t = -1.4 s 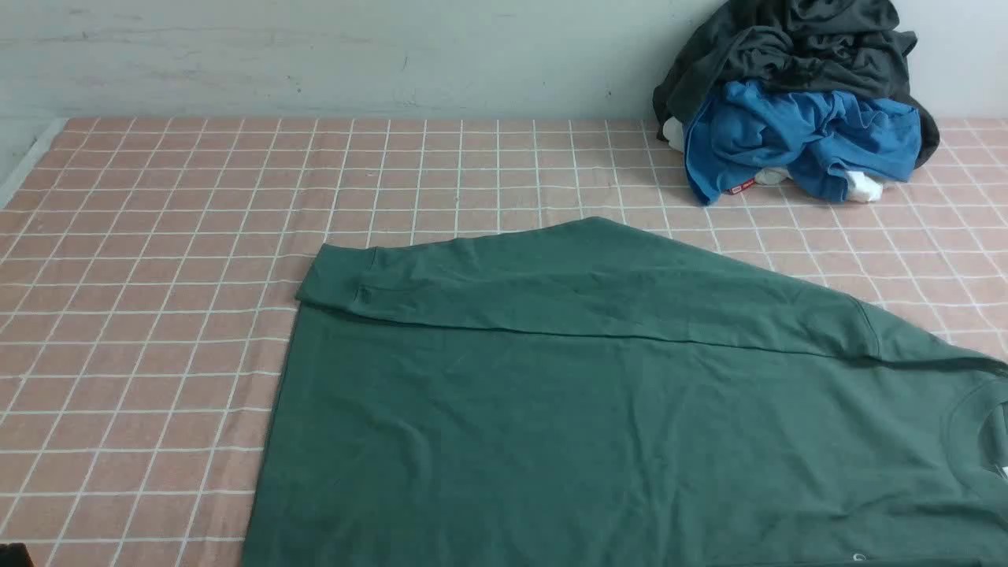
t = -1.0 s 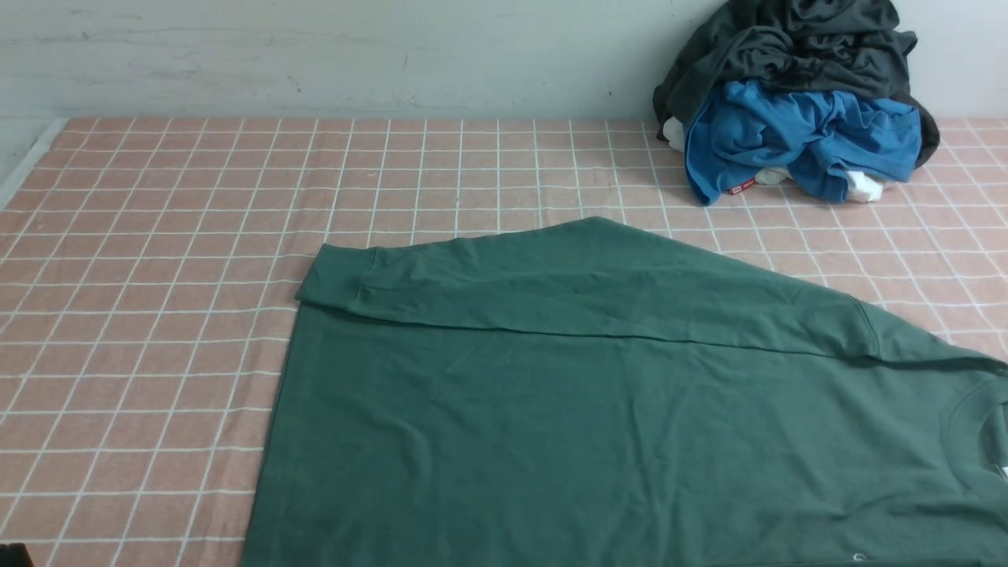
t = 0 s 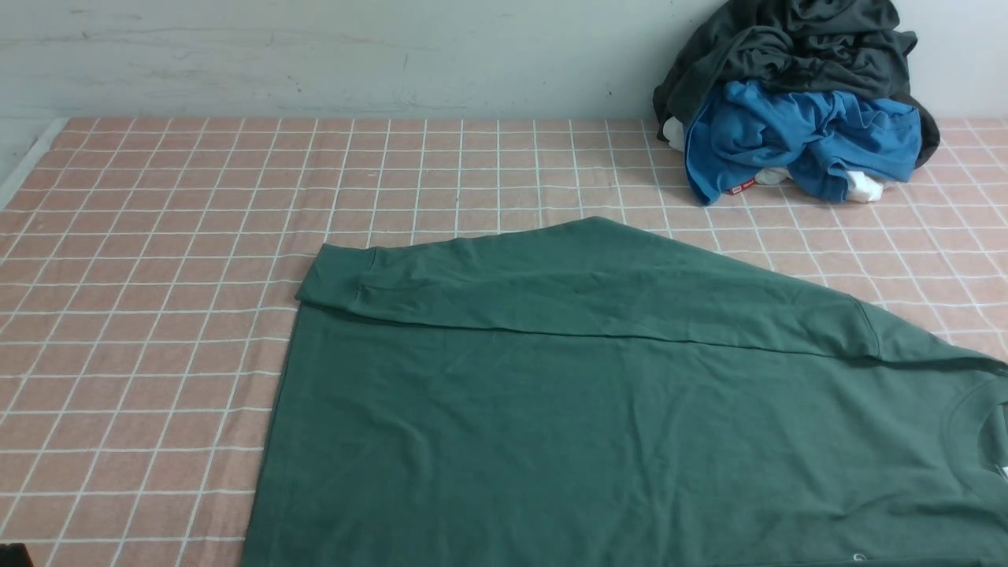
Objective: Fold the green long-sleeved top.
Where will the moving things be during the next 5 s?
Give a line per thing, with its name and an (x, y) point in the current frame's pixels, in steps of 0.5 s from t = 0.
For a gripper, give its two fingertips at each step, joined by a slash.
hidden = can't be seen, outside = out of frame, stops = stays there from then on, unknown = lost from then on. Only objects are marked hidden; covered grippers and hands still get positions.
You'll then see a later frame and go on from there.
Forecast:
robot's left gripper: (17, 565)/(17, 565) (17, 565)/(17, 565) (17, 565)/(17, 565) (27, 560)/(27, 560) (91, 549)/(91, 549) (64, 517)/(64, 517) (61, 553)/(61, 553) outside outside outside (347, 354)/(350, 358)
robot's right gripper: outside outside outside outside outside outside (1000, 416)/(1000, 416) outside outside outside outside

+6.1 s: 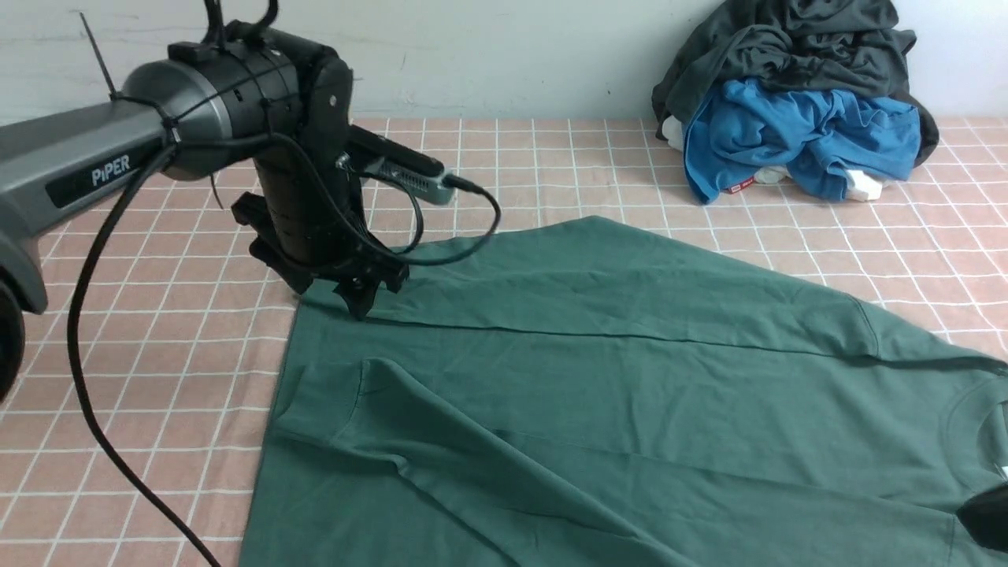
robot's left gripper: (311, 285)/(359, 308) (319, 291)/(366, 302) (345, 298)/(360, 301) (351, 286)/(353, 286) (312, 383)/(314, 383) (316, 534)/(322, 536) outside outside outside outside outside
robot's right gripper: (981, 524)/(981, 524) (924, 502)/(924, 502) (914, 492)/(914, 492) (908, 492)/(908, 492) (954, 505)/(954, 505) (967, 509)/(967, 509) (964, 535)/(964, 535) (955, 549)/(956, 548) stops

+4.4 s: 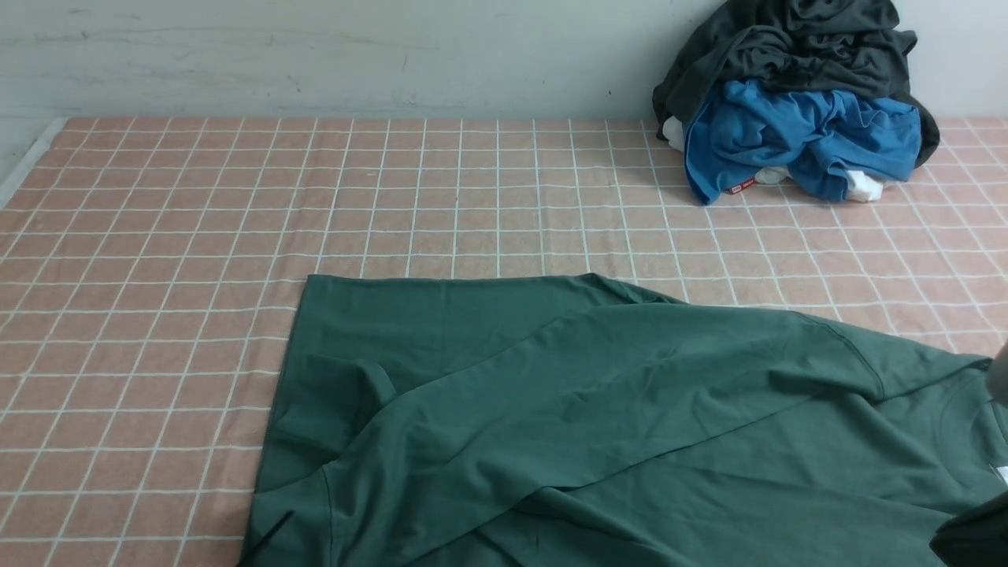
green long-sleeved top: (621, 439) (621, 439) (621, 439) (621, 439) (621, 439) (621, 438) (585, 424) (589, 398) (599, 376) (605, 366) (606, 368)
robot's left gripper: outside outside outside outside outside outside (262, 457)/(264, 459) (326, 248)/(327, 250) (336, 255)/(337, 257) (316, 234)/(327, 244) (313, 232)/(350, 253)
robot's right gripper: (955, 551)/(957, 549) (955, 551)/(957, 549) outside outside outside outside (899, 442)/(899, 440) (817, 317)/(818, 315) (824, 294)/(825, 292) (798, 278)/(822, 260) (724, 255)/(761, 238)

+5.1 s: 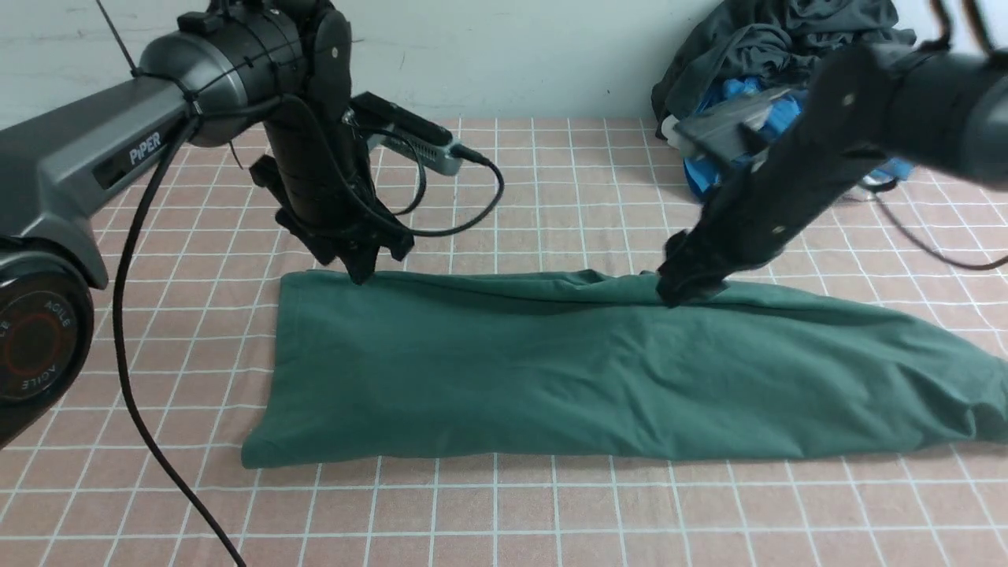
green long-sleeved top: (606, 369) (603, 365) (603, 365) (603, 365) (603, 365) (627, 361) (681, 342) (574, 364) (562, 372) stops
robot's left gripper: (333, 260)/(360, 276) (326, 416)/(326, 416) (328, 428)/(328, 428) (329, 426)/(329, 426) (329, 426)/(329, 426) (324, 398)/(324, 398) (255, 252)/(255, 252) (205, 284)/(205, 284) (127, 417)/(127, 417) (24, 561)/(24, 561) outside
robot's right gripper: (668, 297)/(702, 277) (672, 277)/(709, 263) (866, 240)/(915, 232) (988, 410)/outside (949, 411)/outside outside (886, 136)/(892, 134) (482, 272)/(486, 269) (405, 334)/(438, 317) (508, 261)/(558, 220) (787, 227)/(810, 205)

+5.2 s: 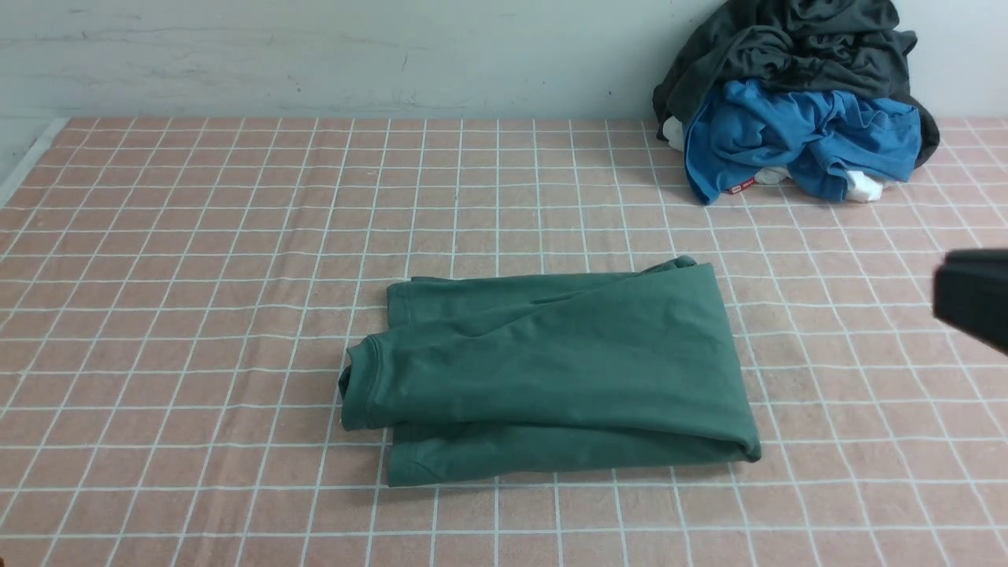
robot's left gripper: outside outside outside outside outside outside outside (19, 541)/(19, 541) outside stops
robot's right gripper: (946, 280)/(948, 277) outside outside outside outside stops

